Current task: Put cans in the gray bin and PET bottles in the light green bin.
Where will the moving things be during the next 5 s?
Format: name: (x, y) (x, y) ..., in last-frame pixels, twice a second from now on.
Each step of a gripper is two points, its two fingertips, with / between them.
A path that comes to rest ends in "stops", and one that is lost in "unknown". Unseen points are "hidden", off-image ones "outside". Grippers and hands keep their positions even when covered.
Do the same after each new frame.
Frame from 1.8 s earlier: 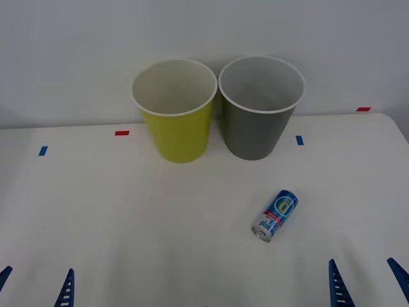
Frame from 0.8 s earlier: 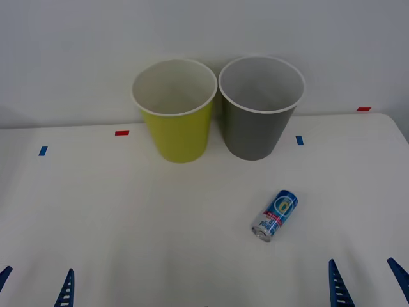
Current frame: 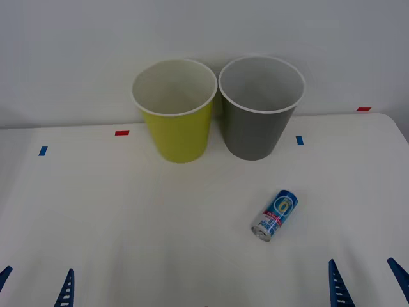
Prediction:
robot's right gripper: (335, 264)/(388, 262) (335, 264)/(388, 262) (335, 264)/(388, 262) (331, 266)/(383, 264) (324, 261)/(374, 260) (312, 231)/(357, 233) (314, 203)/(354, 214) (311, 191)/(345, 214) (307, 198)/(340, 224) (294, 197)/(327, 224) (278, 197)/(311, 223)

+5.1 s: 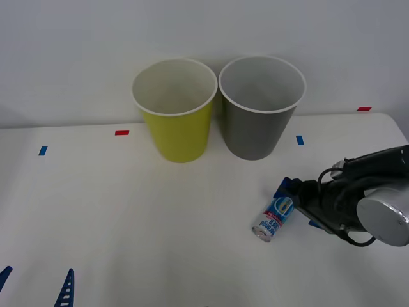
blue and white drink can: (275, 216) (275, 216) (275, 216) (275, 216) (276, 217) (279, 215) (282, 210) (294, 201) (310, 184) (323, 158) (328, 122)
robot's right gripper: (276, 196)/(309, 221) (265, 191)/(296, 217) (264, 194)/(296, 217) (263, 199)/(296, 220) (265, 203)/(291, 218) (276, 207)/(278, 209) (280, 202)/(282, 202) (288, 190)/(289, 190) (307, 174)/(309, 174) (321, 152)/(323, 152) (321, 103)/(323, 103)

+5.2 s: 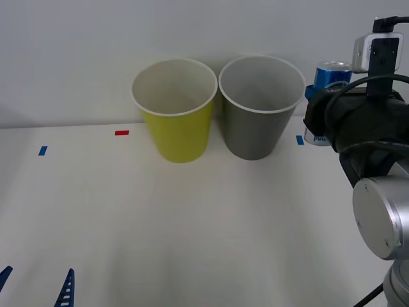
blue and white drink can: (328, 104) (314, 58) (301, 46) (289, 36) (279, 29) (276, 41) (263, 83) hidden hidden hidden hidden
robot's right gripper: (321, 87)/(324, 87) (307, 41)/(310, 40) (301, 8)/(303, 8) (285, 5)/(287, 5) (275, 9)/(277, 9) (275, 11)/(277, 11) (252, 13)/(291, 10) (247, 12)/(297, 8) (270, 16)/(326, 14) (297, 60)/(354, 63) (306, 105)/(360, 108)

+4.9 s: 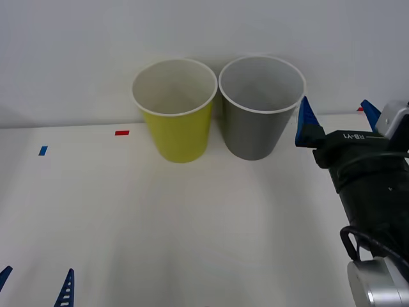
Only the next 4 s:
robot's right gripper: (305, 95)/(360, 99) (304, 116)/(355, 120) (305, 149)/(356, 150) (315, 186)/(369, 184) (319, 221)/(374, 220) (317, 244)/(371, 243) (314, 251)/(369, 249) stops

